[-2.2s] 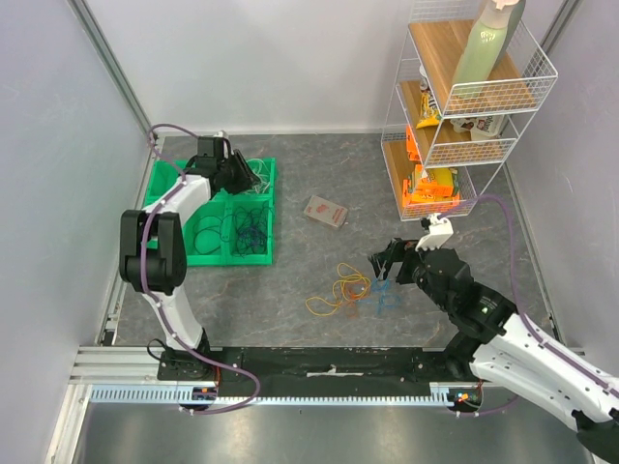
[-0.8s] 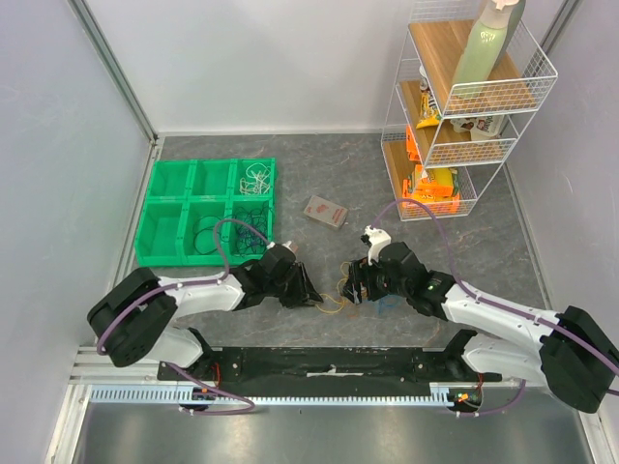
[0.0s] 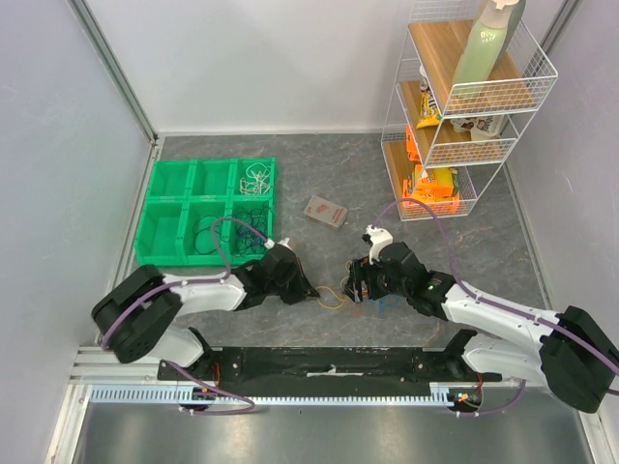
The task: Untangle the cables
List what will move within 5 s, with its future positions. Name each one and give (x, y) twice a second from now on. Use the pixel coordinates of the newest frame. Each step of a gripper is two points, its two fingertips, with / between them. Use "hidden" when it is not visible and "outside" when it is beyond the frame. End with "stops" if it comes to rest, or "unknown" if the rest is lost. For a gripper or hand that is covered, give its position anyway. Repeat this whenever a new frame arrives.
yellow cable: (342, 290) (341, 273) (317, 237) (305, 233) (301, 225) (282, 209) (282, 200) (288, 226) (301, 273) (303, 289) (294, 278)
orange cable: (353, 297) (350, 287) (348, 266) (344, 288) stops
blue cable: (383, 298) (379, 295) (381, 283) (362, 290) (365, 291) (364, 291) (364, 288) (363, 287) (362, 287) (359, 285) (357, 283)
robot's left gripper: (318, 294)/(318, 294) (333, 257)/(333, 257) (278, 201)/(278, 201) (276, 195)/(276, 195) (274, 190)/(274, 190) (243, 162)/(243, 162) (234, 128)/(234, 128) (271, 185)/(271, 185) (290, 275)/(290, 275) (291, 283)/(306, 289) (287, 271)/(313, 282)
robot's right gripper: (344, 289)/(365, 281) (341, 284)/(364, 278) (372, 268)/(393, 271) (358, 269)/(383, 259) (320, 282)/(332, 259) (316, 291)/(317, 291) (357, 274)/(372, 271) (361, 272)/(380, 268) (355, 279)/(373, 275) stops

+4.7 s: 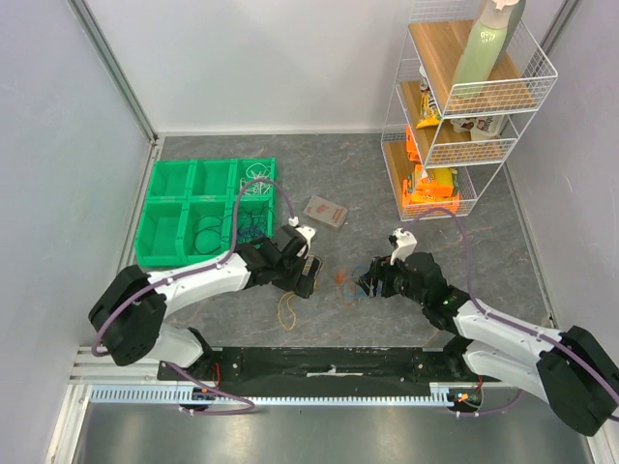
yellow cable: (298, 291) (291, 266) (284, 241) (262, 210) (213, 170) (206, 168) (207, 172) (207, 170) (208, 169) (209, 172) (209, 177)
robot's left gripper: (285, 279)/(311, 290) (293, 266)/(319, 277) (307, 266)/(307, 266) (237, 175)/(237, 175) (195, 134)/(195, 134) (201, 160)/(201, 160) (201, 170)/(202, 169) (198, 179)/(206, 170) (199, 170)/(210, 159) (205, 159)/(217, 152) (212, 168)/(216, 166)

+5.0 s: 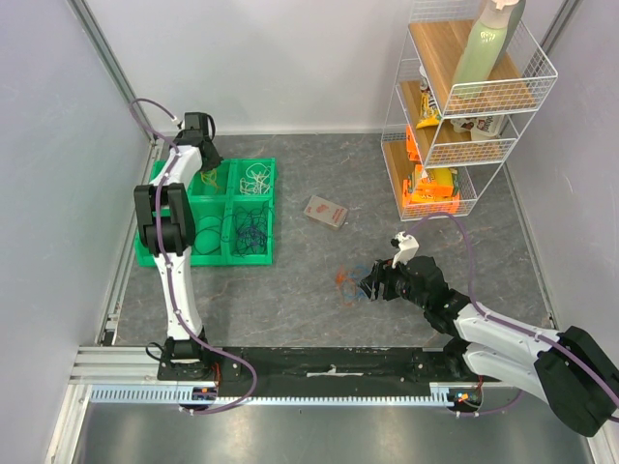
orange cable: (344, 285) (344, 285) (344, 285) (344, 285) (344, 286) (340, 283) (328, 253) (313, 239) (309, 239) (316, 238) (326, 237)
blue cable: (357, 283) (357, 283) (357, 283) (357, 283) (357, 284) (356, 284) (364, 277) (342, 272) (307, 277) (314, 283) (337, 288)
robot's left gripper: (213, 168)/(215, 167) (222, 181)/(222, 181) (216, 182)/(225, 177) (242, 196)/(252, 192) (329, 273)/(341, 275) (342, 267)/(342, 267) (316, 229)/(316, 229) (296, 215)/(296, 215) (302, 218)/(302, 218) (311, 229)/(311, 229) (306, 225)/(306, 225)
robot's right gripper: (359, 282)/(376, 276) (359, 282)/(376, 276) (358, 282)/(376, 277) (358, 284)/(376, 278) (360, 285)/(374, 281) (361, 282)/(367, 281) (376, 276)/(376, 276) (376, 262)/(393, 260) (323, 264)/(335, 244) (298, 254)/(306, 234) (322, 239)/(322, 239)

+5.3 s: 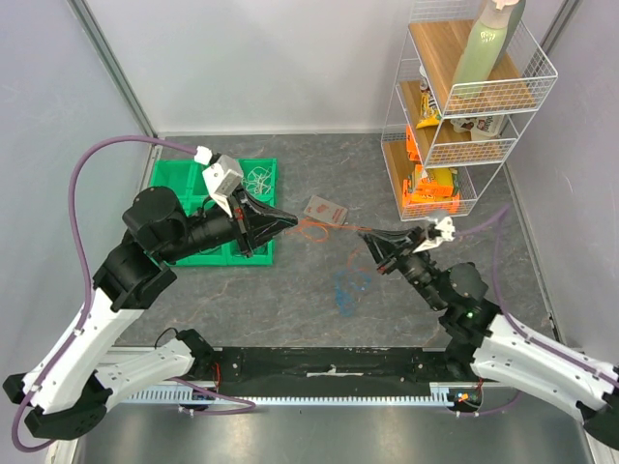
orange cable: (332, 237) (377, 247) (369, 270) (351, 279) (360, 276) (358, 271) (264, 236) (191, 211) (170, 215) (171, 231) (169, 241)
blue cable: (349, 291) (408, 284) (364, 306) (362, 309) (361, 307) (357, 292) (354, 281) (352, 274) stops
robot's left gripper: (296, 216)/(296, 216) (296, 217)/(296, 217) (341, 235)/(347, 255) (365, 251)/(366, 257) (366, 263)/(366, 263) (372, 259)/(372, 259) (311, 189)/(311, 189) (183, 185)/(183, 185) (152, 193)/(152, 193) (159, 214)/(159, 214) (157, 219)/(167, 204)
robot's right gripper: (361, 227)/(361, 227) (408, 224)/(408, 224) (374, 235)/(374, 235) (362, 246)/(362, 246) (364, 244)/(364, 244) (353, 251)/(355, 251) (366, 269)/(382, 265) (366, 275)/(382, 271) stops

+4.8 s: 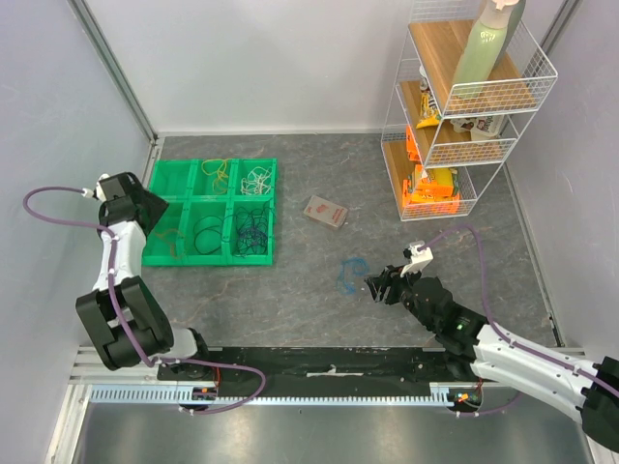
orange cable: (169, 241) hidden hidden hidden hidden hidden (172, 215) stops
robot's left gripper: (154, 221)/(164, 206) (174, 244)/(182, 230) (179, 254)/(190, 241) (180, 251)/(190, 240) (184, 248)/(184, 248) (177, 230)/(177, 230) (170, 205)/(170, 205) (177, 204)/(188, 194) (315, 253)/(325, 254) (340, 275)/(349, 274) (341, 271)/(341, 271)

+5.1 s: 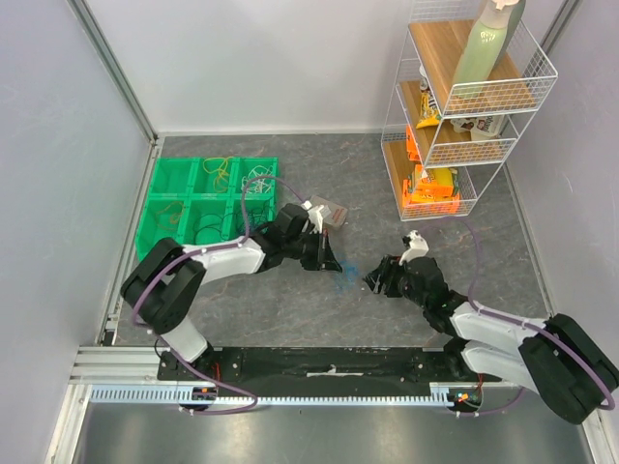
blue cable: (346, 275) (345, 276) (345, 273) (341, 265) (338, 268) (338, 266) (336, 255) (314, 217) (289, 193) (311, 225) (265, 174)
robot's left gripper: (341, 270)/(341, 270) (342, 266)/(342, 266) (342, 253)/(342, 253) (337, 244)/(337, 244) (334, 243)/(334, 243) (333, 241)/(333, 241) (334, 239)/(334, 239) (315, 195)/(315, 195) (265, 147)/(265, 147) (288, 164)/(288, 164) (198, 104)/(198, 104)
robot's right gripper: (364, 277)/(379, 277) (346, 273)/(358, 267) (352, 273)/(365, 266) (353, 267)/(365, 256) (351, 253)/(360, 242) (346, 256)/(353, 246) (335, 260)/(337, 257) (335, 279)/(335, 279) (340, 289)/(340, 289) (348, 280)/(350, 279) (353, 286)/(356, 285)

